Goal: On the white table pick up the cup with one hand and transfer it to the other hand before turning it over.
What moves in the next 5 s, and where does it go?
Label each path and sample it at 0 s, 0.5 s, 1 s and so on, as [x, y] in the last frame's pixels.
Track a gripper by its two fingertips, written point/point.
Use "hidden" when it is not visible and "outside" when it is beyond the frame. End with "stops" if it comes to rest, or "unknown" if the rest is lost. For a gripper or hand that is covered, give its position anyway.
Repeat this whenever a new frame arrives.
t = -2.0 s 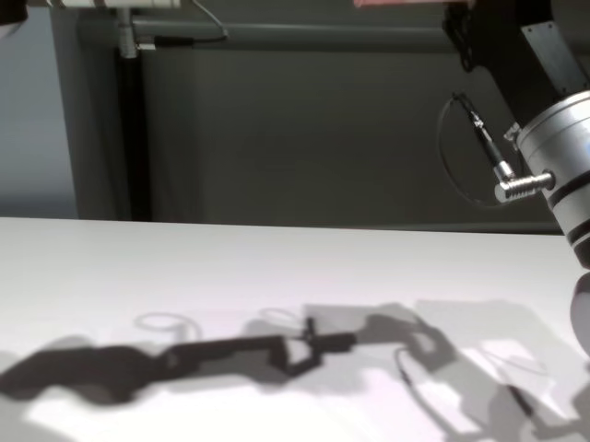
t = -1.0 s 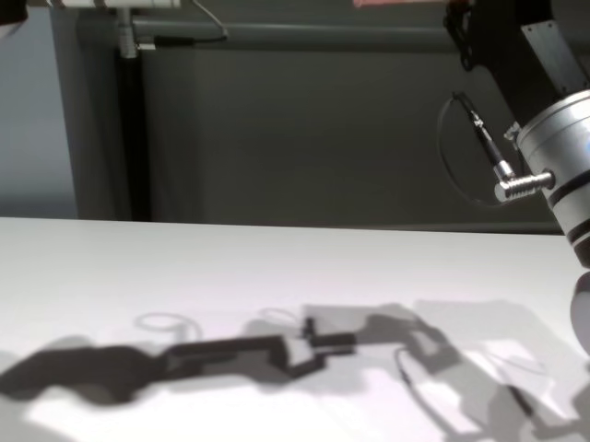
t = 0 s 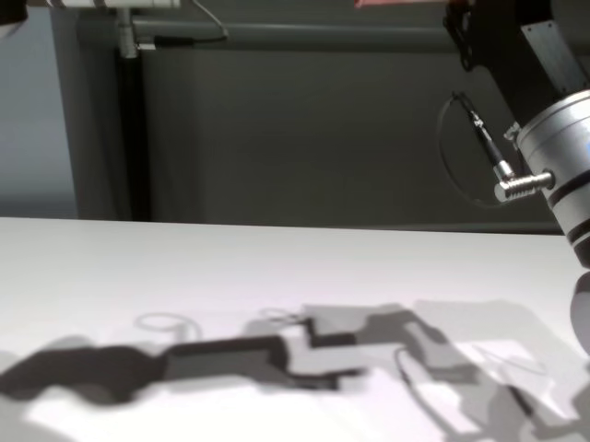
robot's left gripper: outside outside outside/[358, 8] outside/[288, 23] [197, 18]/[250, 43] [166, 75]/[225, 88] [147, 141]/[207, 157] [133, 187]/[194, 206] [129, 195]/[190, 213] stops

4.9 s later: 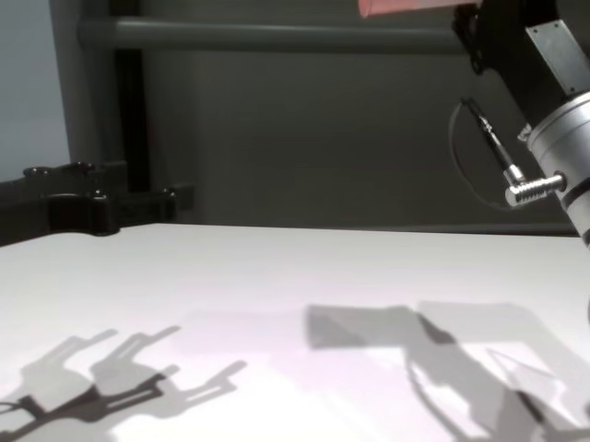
pink plastic cup: [417, 0] [419, 3] [415, 22] [399, 63] [371, 117] [349, 186] [346, 254] [349, 281] [352, 294] [356, 308] [361, 314]
robot's right gripper: outside/[449, 10] outside/[451, 25] outside/[449, 53] [420, 35]/[437, 86] [378, 89]/[412, 126] [341, 173]/[387, 190] [331, 241]/[381, 244] [330, 271]/[381, 269] [331, 288]/[381, 283] [329, 291]/[383, 286] [324, 291]/[389, 285]

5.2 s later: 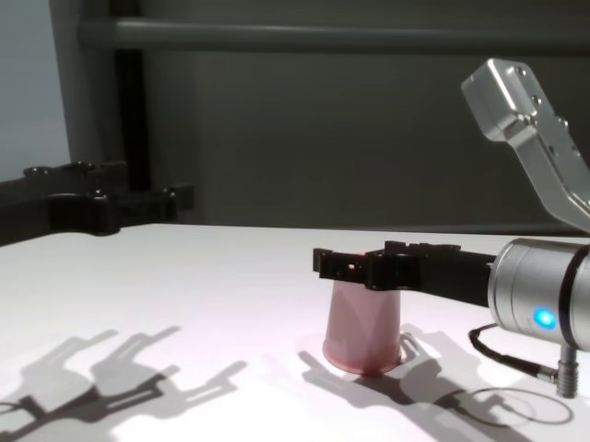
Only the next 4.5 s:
robot's right gripper: [322, 291]/[391, 285] [326, 280]/[395, 275] [363, 246]/[432, 247] [423, 242]/[493, 247] [466, 246]/[536, 254] [491, 247]/[562, 256] [501, 249]/[572, 259] stops

